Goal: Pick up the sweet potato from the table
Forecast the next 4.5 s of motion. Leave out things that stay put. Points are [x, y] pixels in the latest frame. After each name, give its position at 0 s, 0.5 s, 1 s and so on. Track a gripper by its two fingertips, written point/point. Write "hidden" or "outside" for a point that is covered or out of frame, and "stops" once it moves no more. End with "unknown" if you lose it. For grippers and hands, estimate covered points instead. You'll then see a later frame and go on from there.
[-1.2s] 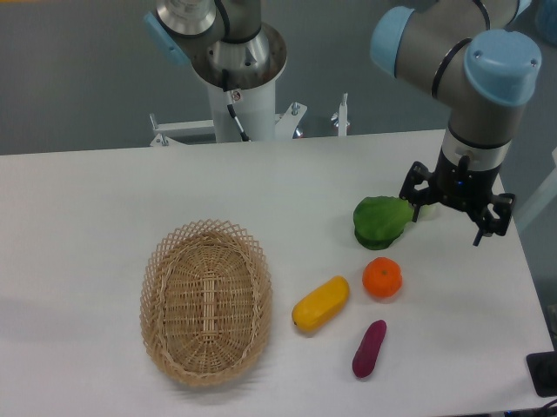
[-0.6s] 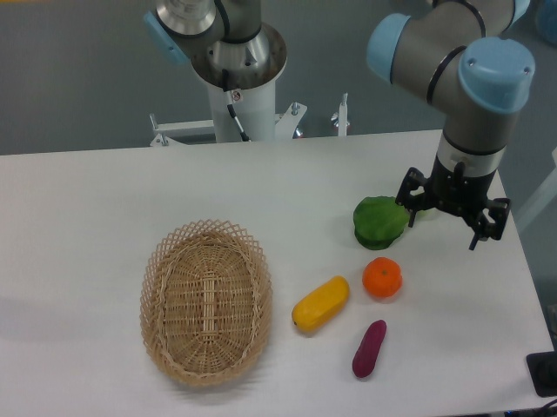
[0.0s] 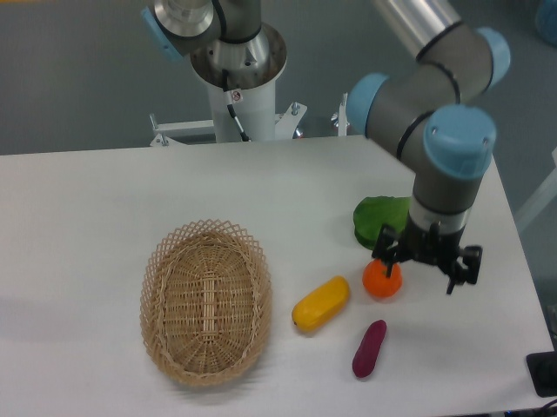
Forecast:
purple sweet potato: [369, 349] [369, 349] [369, 349] [369, 349] [369, 349] [372, 351] [378, 321] [375, 279] [380, 260] [385, 246]
gripper: [445, 287]/[390, 273] [422, 337]/[372, 321] [408, 344]/[361, 326] [397, 349]/[351, 331] [389, 347]/[361, 337] [384, 346]/[370, 340] [396, 319]/[379, 312] [392, 276]/[375, 268] [399, 246]/[382, 237] [405, 244]/[388, 235]

